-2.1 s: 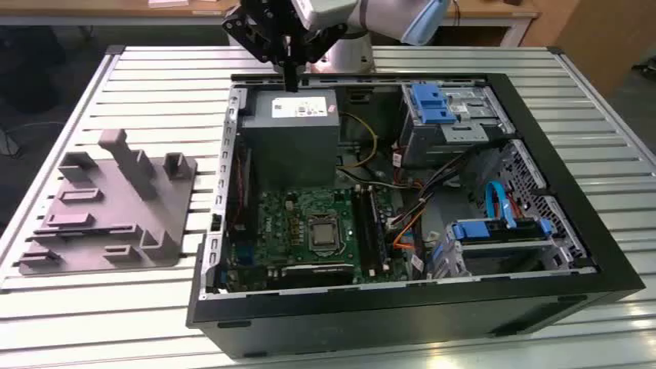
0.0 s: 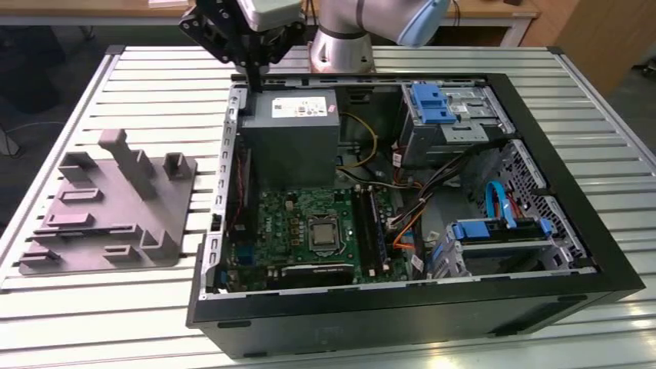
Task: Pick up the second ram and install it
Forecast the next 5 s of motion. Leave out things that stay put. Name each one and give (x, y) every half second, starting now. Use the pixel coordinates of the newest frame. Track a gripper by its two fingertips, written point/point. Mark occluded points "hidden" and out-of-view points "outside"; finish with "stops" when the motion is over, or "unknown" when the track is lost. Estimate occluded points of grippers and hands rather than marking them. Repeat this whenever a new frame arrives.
gripper: (259, 94)/(259, 94) (248, 94)/(248, 94) (240, 95)/(240, 95) (233, 95)/(233, 95) (224, 95)/(224, 95) (215, 96)/(214, 96) (205, 96)/(205, 96) (197, 97)/(197, 97) (190, 97)/(189, 97) (183, 98)/(183, 98) (176, 98)/(176, 98)

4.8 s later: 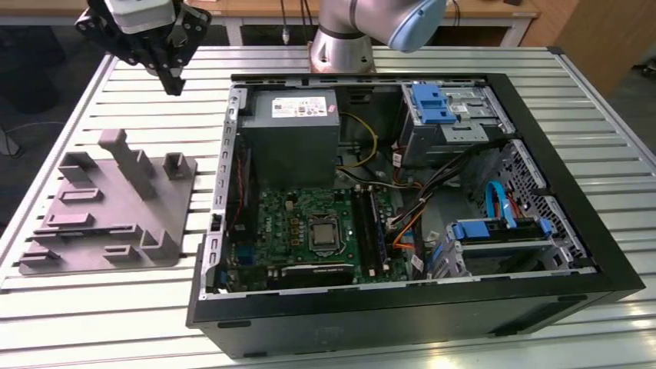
gripper: (179, 98)/(179, 98) (171, 99)/(171, 99) (165, 99)/(165, 99) (158, 100)/(158, 100) (151, 100)/(151, 100) (144, 101)/(144, 101) (138, 102)/(138, 102) (133, 103)/(132, 103) (126, 106)/(126, 106) (120, 109)/(120, 109) (112, 113)/(112, 113)

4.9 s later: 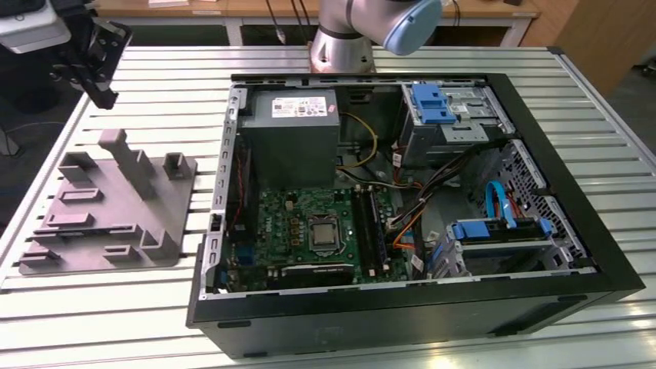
gripper: (114, 112)/(113, 112) (106, 115)/(106, 115) (101, 117)/(100, 117) (95, 120)/(95, 120) (92, 122)/(92, 122) (89, 125)/(88, 125) (86, 128)/(86, 128) (86, 130)/(86, 130) (85, 132)/(85, 132) (86, 137)/(86, 137) (86, 144)/(86, 144)

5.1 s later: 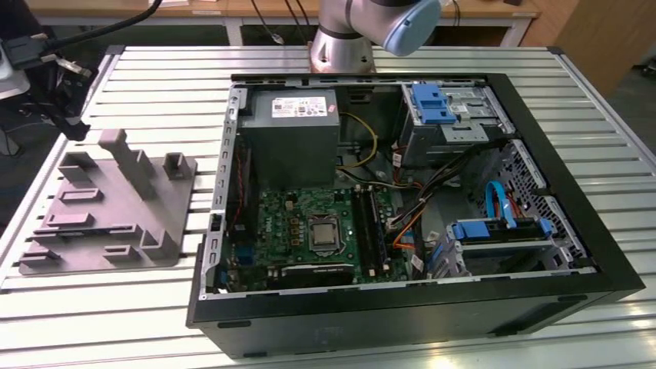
gripper: (86, 145)/(86, 145) (80, 151)/(80, 151) (75, 155)/(75, 155) (69, 158)/(69, 158) (64, 161)/(64, 161) (60, 163)/(60, 163) (56, 165)/(56, 165) (53, 168)/(53, 168) (51, 170)/(50, 170) (48, 172)/(48, 172) (46, 175)/(46, 175)

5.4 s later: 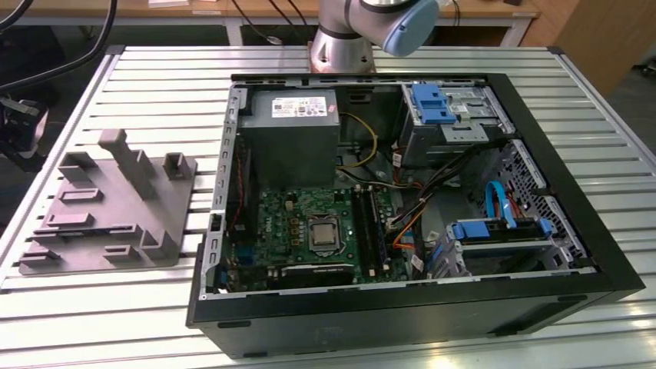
gripper: (44, 176)/(44, 176) (43, 178)/(42, 178) (41, 180)/(41, 180) (41, 182)/(41, 182) (42, 184)/(42, 184) (44, 187)/(44, 187) (47, 190)/(47, 190) (51, 194)/(51, 194) (58, 196)/(58, 196) (60, 200)/(60, 200) (62, 201)/(62, 201)

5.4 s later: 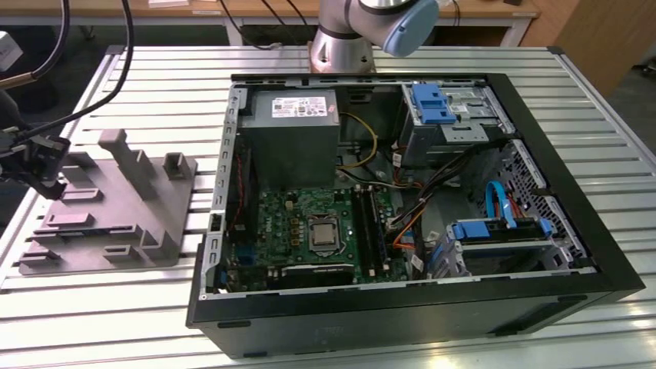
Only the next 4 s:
gripper: (65, 202)/(65, 202) (67, 203)/(67, 203) (68, 204)/(68, 205) (69, 206)/(69, 206) (70, 207)/(70, 207) (71, 208)/(71, 208) (72, 209)/(72, 209) (73, 211)/(73, 211) (74, 215)/(73, 215)

